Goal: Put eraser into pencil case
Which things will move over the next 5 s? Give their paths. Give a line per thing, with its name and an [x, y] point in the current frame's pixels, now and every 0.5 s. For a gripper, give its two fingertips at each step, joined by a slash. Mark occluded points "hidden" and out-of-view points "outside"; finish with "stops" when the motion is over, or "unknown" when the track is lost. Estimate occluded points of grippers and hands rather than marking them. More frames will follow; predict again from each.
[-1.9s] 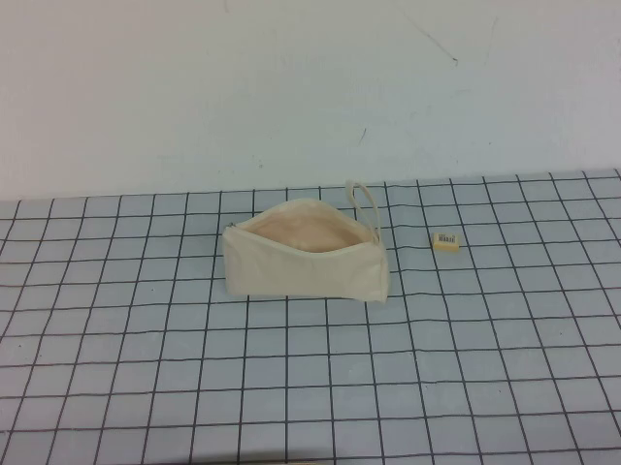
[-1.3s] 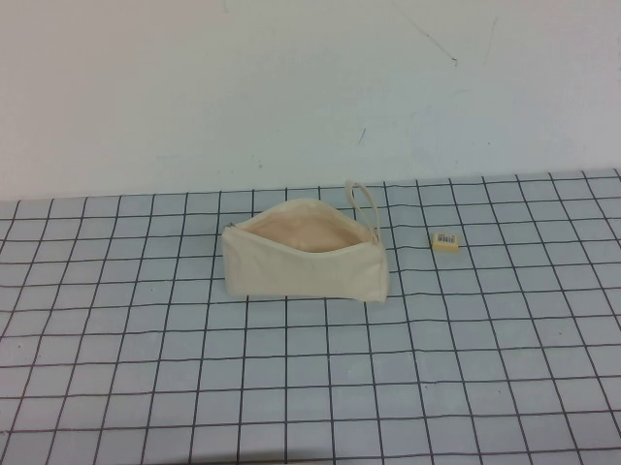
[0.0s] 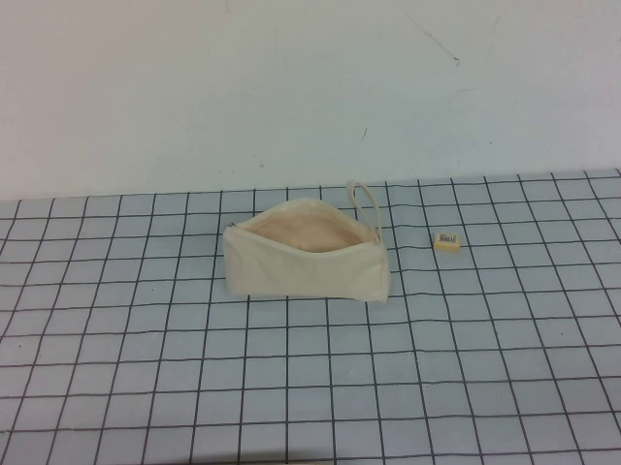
small yellow eraser: [445, 241] [445, 241] [445, 241] [445, 241] [445, 241] [445, 241] [446, 241] [448, 223] [435, 167] [357, 221] hidden
black robot gripper: outside outside outside [444, 238]/[437, 229] [442, 234]/[435, 225] [446, 249]/[442, 236] [431, 244]/[435, 217] [438, 230]/[439, 211] [428, 165]/[431, 145] [348, 168]/[352, 136] outside

